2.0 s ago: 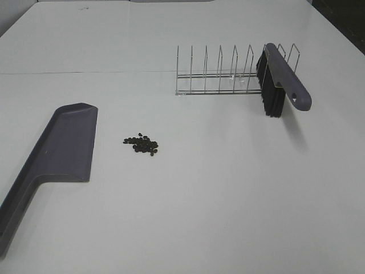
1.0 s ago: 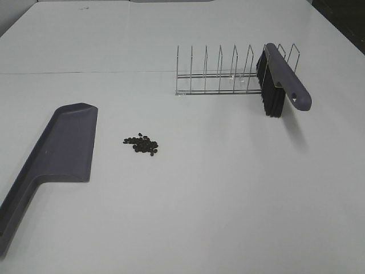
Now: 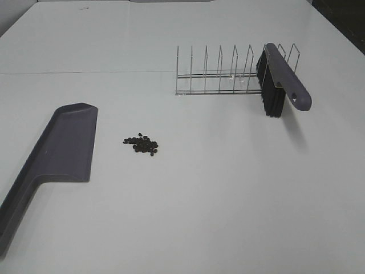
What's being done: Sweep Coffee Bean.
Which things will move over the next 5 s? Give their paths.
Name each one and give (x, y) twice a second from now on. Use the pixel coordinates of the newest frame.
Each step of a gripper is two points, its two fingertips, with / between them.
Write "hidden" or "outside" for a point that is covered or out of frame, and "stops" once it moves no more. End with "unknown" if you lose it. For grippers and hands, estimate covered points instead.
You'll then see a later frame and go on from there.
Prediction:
left gripper: outside outside outside outside outside outside outside (0, 193)/(10, 193) (0, 195)/(27, 195) (0, 199)/(39, 199) (1, 198)/(34, 199)

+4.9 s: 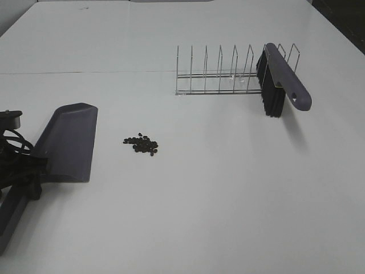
grey dustpan: (50, 166) (43, 163) (41, 163) (39, 162) (39, 162) (38, 162) (38, 162) (38, 162) (38, 160) (38, 152) (38, 144)
grey brush with black bristles: (281, 81) (281, 81) (281, 81) (281, 81) (281, 81) (281, 81) (281, 81) (281, 81) (283, 78) (299, 56) (315, 44)
left gripper: (0, 198)/(36, 199) (5, 199)/(27, 200) (3, 198)/(22, 200) (1, 197)/(18, 199) (0, 197)/(16, 199) (0, 197)/(16, 200) (0, 197)/(17, 200) (0, 197)/(17, 200) (0, 196)/(16, 199) (0, 184)/(9, 187) (0, 174)/(5, 178)
right gripper: outside outside outside outside outside outside (277, 41)/(323, 41) (265, 66)/(301, 67) (270, 71)/(298, 70) (286, 53)/(309, 50) (301, 45)/(321, 40)

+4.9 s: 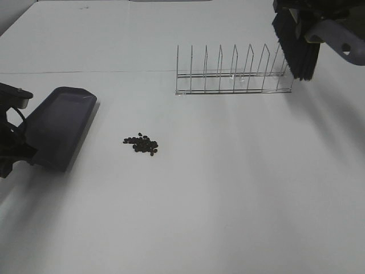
grey dustpan: (38, 144) (42, 148) (55, 152) (71, 156) (71, 157) (71, 158) (71, 159) (71, 159) (71, 159) (69, 160) (67, 162)
grey brush with black bristles: (314, 38) (327, 88) (300, 117) (239, 128) (186, 144) (132, 160) (103, 167) (106, 154) (134, 127) (164, 134) (171, 145)
pile of coffee beans: (142, 144) (142, 144) (142, 144) (142, 144) hidden hidden hidden hidden (99, 155) (98, 156) (92, 159)
single coffee bean: (152, 154) (152, 154) (152, 154) (152, 154) hidden hidden hidden hidden (106, 178) stops
left gripper: (0, 174)/(4, 178) (0, 178)/(10, 183) (7, 181)/(21, 187) (18, 183)/(34, 190) (18, 185)/(33, 192) (17, 186)/(32, 194) (17, 187)/(32, 195) (17, 187)/(32, 195) (17, 187)/(32, 195) (14, 190)/(29, 198) (10, 192)/(26, 201)
right gripper: (299, 38)/(319, 33) (313, 91)/(333, 87) (284, 122)/(303, 116) (222, 132)/(239, 125) (172, 143)/(191, 139) (122, 154)/(143, 154) (93, 160)/(115, 162) (94, 149)/(117, 151) (122, 127)/(144, 126) (149, 136)/(169, 130) (155, 147)/(173, 140)

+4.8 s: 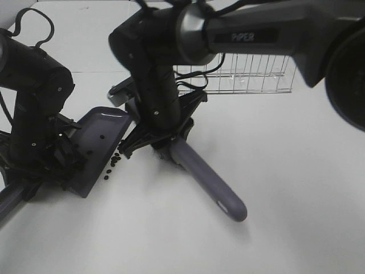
grey dustpan: (68, 162) (67, 162) (65, 163) (59, 170) (51, 180) (48, 184) (48, 184) (51, 180) (61, 163) (72, 146) (76, 141)
grey brush with black bristles: (180, 152) (159, 135) (138, 118) (164, 115) (147, 153) (109, 176) (104, 156) (130, 120) (197, 105) (265, 90) (297, 112)
pile of coffee beans: (96, 158) (87, 160) (79, 162) (68, 170) (58, 181) (55, 185) (55, 185) (58, 181) (72, 160) (86, 140) (90, 134)
single coffee bean: (106, 178) (102, 183) (98, 188) (96, 191) (96, 191) hidden hidden (67, 261) stops
left gripper: (11, 192)/(26, 200) (9, 193)/(25, 202) (7, 194)/(23, 203) (3, 201)/(11, 211) (0, 213)/(1, 223) (0, 217)/(0, 227) (0, 217)/(0, 227) (3, 213)/(5, 223) (20, 193)/(29, 200) (37, 173)/(53, 177) (41, 168)/(59, 171)
right gripper: (162, 154)/(180, 146) (144, 136)/(163, 131) (126, 118)/(147, 116) (153, 117)/(173, 112) (133, 159)/(154, 152) (93, 177)/(117, 174) (90, 153)/(114, 153) (118, 117)/(141, 117) (183, 102)/(207, 99) (249, 87)/(273, 81) (283, 112)/(306, 104)

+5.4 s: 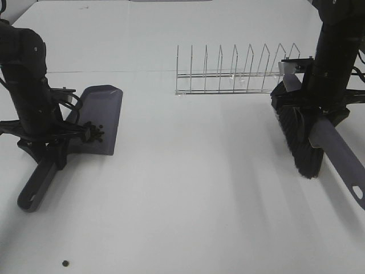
grey dustpan: (78, 139) (79, 138) (81, 137) (81, 137) (82, 137) (83, 138) (84, 139) (85, 137) (88, 135) (95, 120) (98, 124)
grey brush with black bristles: (315, 137) (305, 122) (295, 106) (289, 100) (285, 97) (289, 94) (294, 90) stops
pile of coffee beans: (92, 132) (93, 132) (95, 131) (95, 131) (95, 131) (96, 131) (97, 131) (98, 130) (101, 128) (106, 114) (108, 119)
left gripper: (43, 166)/(60, 169) (45, 164)/(63, 168) (47, 163)/(65, 167) (48, 163)/(65, 167) (48, 163)/(66, 167) (50, 164)/(67, 167) (51, 165)/(69, 168) (53, 164)/(71, 166) (55, 162)/(73, 164) (63, 146)/(80, 149) (63, 148)/(91, 149)
right gripper: (303, 139)/(326, 131) (293, 123)/(314, 116) (283, 107)/(302, 102) (278, 101)/(297, 96) (273, 95)/(293, 92) (272, 87)/(297, 85) (271, 79)/(301, 79) (277, 51)/(311, 51) outside outside outside

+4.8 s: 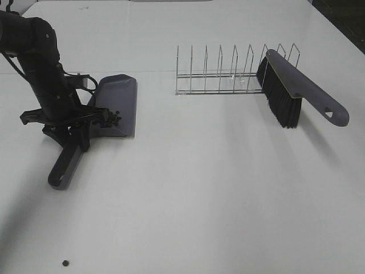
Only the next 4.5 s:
left gripper: (67, 148)/(85, 151) (57, 147)/(100, 145) (33, 94)/(83, 94) (10, 102)/(45, 103) (0, 118)/(1, 118) outside outside outside outside outside

